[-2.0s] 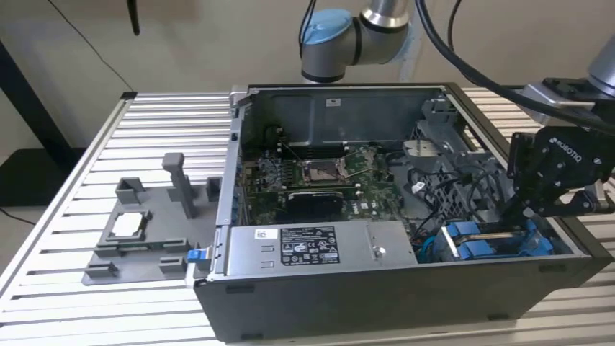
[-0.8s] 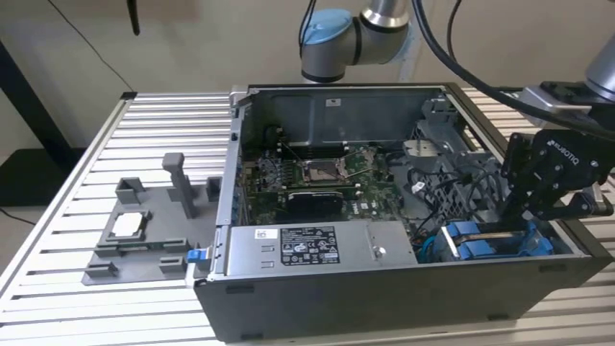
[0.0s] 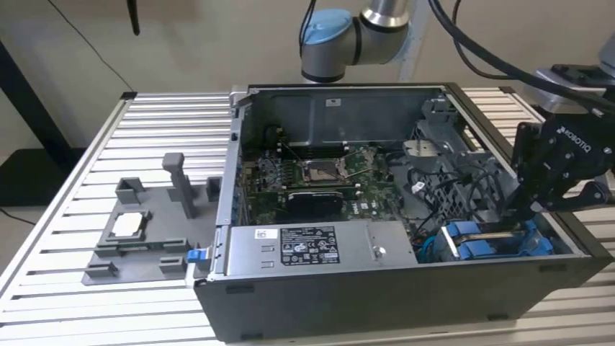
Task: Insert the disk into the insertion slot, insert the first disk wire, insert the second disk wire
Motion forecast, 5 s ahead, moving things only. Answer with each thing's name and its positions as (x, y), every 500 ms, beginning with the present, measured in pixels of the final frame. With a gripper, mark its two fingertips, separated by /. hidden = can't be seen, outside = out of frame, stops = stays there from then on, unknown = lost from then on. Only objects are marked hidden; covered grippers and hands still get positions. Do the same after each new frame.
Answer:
gripper: (510, 208)/(518, 219) (516, 205)/(524, 215) (519, 205)/(528, 215) (519, 204)/(527, 214) (520, 200)/(528, 210) (518, 199)/(526, 209) (512, 197)/(521, 207) (508, 192)/(516, 202) (509, 187)/(517, 196) (513, 181)/(521, 190) (514, 179)/(522, 189)

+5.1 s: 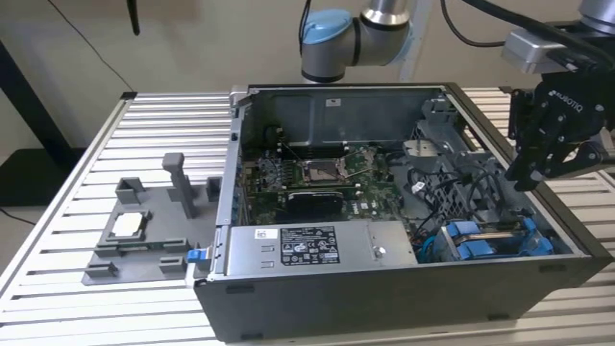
gripper: (513, 179)/(521, 189) (506, 179)/(514, 189) (497, 178)/(505, 187) (490, 173)/(497, 183) (482, 168)/(489, 177) (475, 163)/(482, 172) (475, 166)/(482, 174) (474, 164)/(482, 172) (473, 166)/(481, 174) (469, 167)/(477, 175) (465, 168)/(474, 176)

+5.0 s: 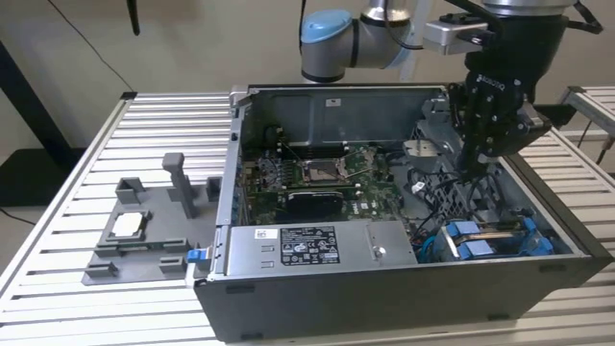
gripper: (465, 168)/(474, 176) (461, 170)/(469, 177) (456, 171)/(464, 178) (452, 173)/(460, 180) (452, 175)/(460, 182) (453, 176)/(460, 183) (453, 176)/(460, 183) (455, 178)/(458, 181) stops

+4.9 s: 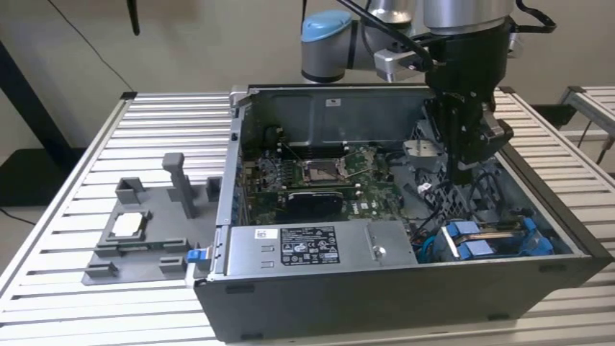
black disk cable with connector: (442, 193) (444, 196) (446, 199) (447, 203) (447, 204) (447, 204) (447, 205) (447, 206) (447, 208) stops
gripper: (456, 180)/(459, 182) (459, 186)/(462, 188) (462, 192)/(465, 195) (464, 198)/(467, 201) (465, 200)/(468, 203) (465, 201)/(468, 203) (463, 199)/(465, 202) (461, 197)/(463, 201) (463, 201)/(465, 205) (465, 205)/(468, 208) (471, 207)/(474, 210)

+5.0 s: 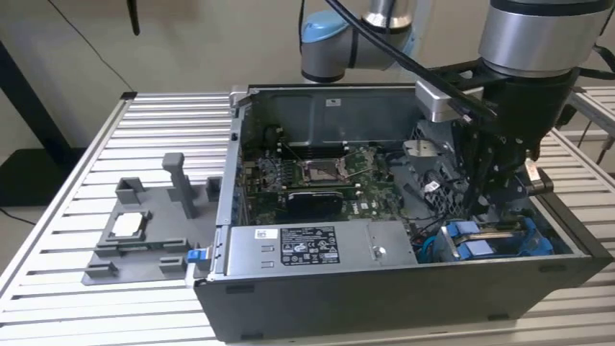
gripper: (471, 207)/(474, 210) (477, 209)/(479, 213) (481, 211)/(483, 215) (483, 212)/(486, 216) (484, 213)/(487, 216) (486, 214)/(489, 217) stops

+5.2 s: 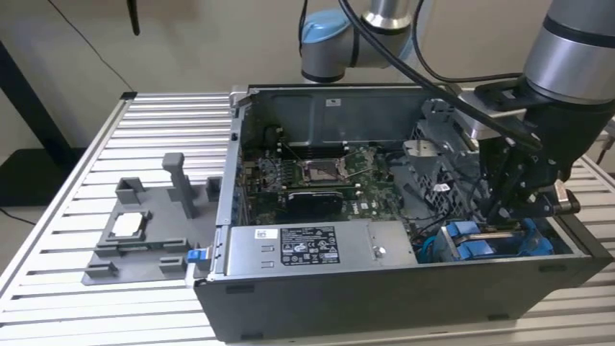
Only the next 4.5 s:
gripper: (490, 217)/(492, 221) (488, 214)/(490, 218) (487, 215)/(489, 219) (487, 216)/(489, 220) (487, 217)/(489, 221) (486, 219)/(488, 223) (485, 220)/(488, 223) (485, 219)/(488, 224) (486, 214)/(492, 222) (492, 204)/(499, 213)

